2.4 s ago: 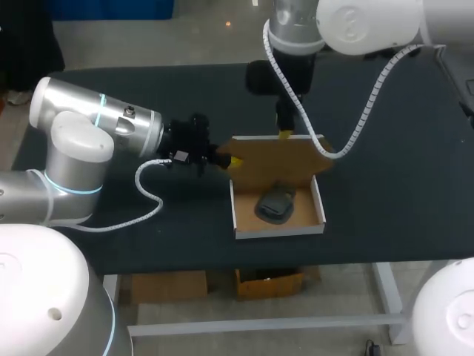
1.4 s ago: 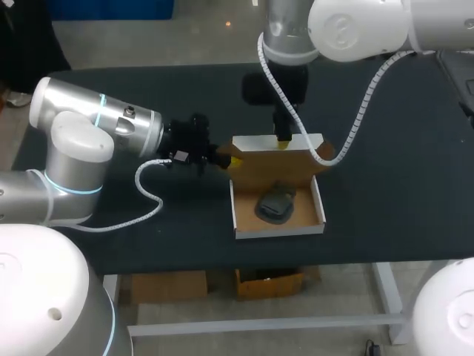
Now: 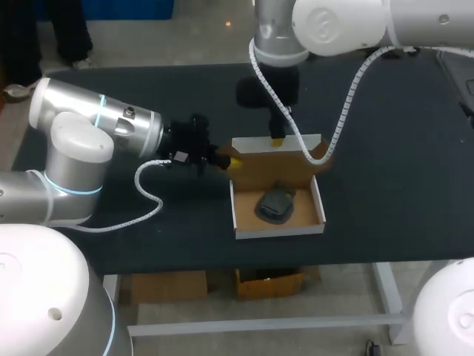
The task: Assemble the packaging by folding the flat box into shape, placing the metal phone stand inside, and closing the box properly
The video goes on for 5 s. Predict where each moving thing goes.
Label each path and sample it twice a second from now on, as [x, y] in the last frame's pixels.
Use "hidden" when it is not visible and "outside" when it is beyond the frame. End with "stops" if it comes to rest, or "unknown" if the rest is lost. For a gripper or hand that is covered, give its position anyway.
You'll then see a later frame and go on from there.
white cardboard box: [276, 185] [277, 185] [277, 185] [277, 185] [277, 185] [277, 186] [278, 191] [278, 195] [278, 198] stops
robot's left gripper: [237, 159] [237, 159] [237, 159] [237, 159] [237, 159] [237, 159] [240, 164] [240, 167] [240, 170] stops
robot's right gripper: [275, 140] [274, 139] [284, 125] [297, 109] [299, 110] [302, 108] [312, 113] [322, 127] [327, 132] [327, 132] [330, 137]

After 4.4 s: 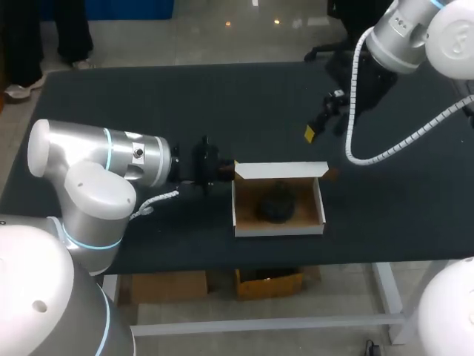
white cardboard box: [278, 198] [278, 200] [279, 202] [279, 204] stops
robot's left gripper: [240, 170] [239, 171] [240, 179] [240, 181] [238, 183] [239, 185] [240, 187] [240, 188] [239, 188] [239, 191] [235, 192]
robot's right gripper: [327, 132] [328, 137] [333, 145] [329, 150] [328, 158] [334, 169] [331, 181] [330, 183] [329, 185] stops

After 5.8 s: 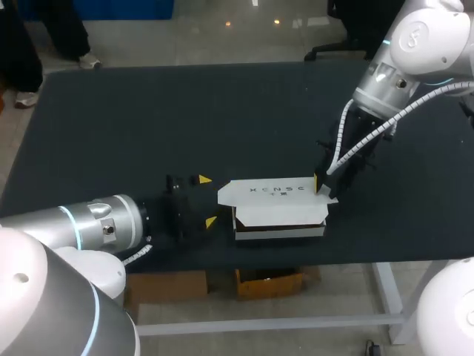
robot's left gripper: [207, 199] [195, 190] [198, 185] [200, 179] [199, 172] [204, 172] [212, 170] [211, 172] [214, 172] [215, 172] [220, 177]
robot's right gripper: [328, 191] [329, 197] [329, 198] [330, 201] [332, 205] [333, 203] [331, 203] [331, 200] [329, 197] [327, 197] [325, 198]

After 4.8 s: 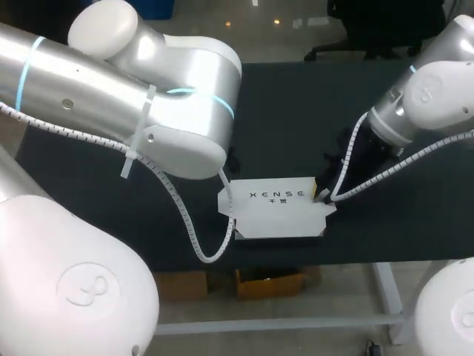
robot's left gripper: [216, 172] [221, 186] [228, 184] [233, 180] [235, 190] [238, 198] [236, 204] [237, 205] [239, 205] stops
robot's right gripper: [325, 197] [325, 198] [325, 199] [325, 200] [325, 202] [324, 202] [325, 204] [326, 205] [330, 209] stops

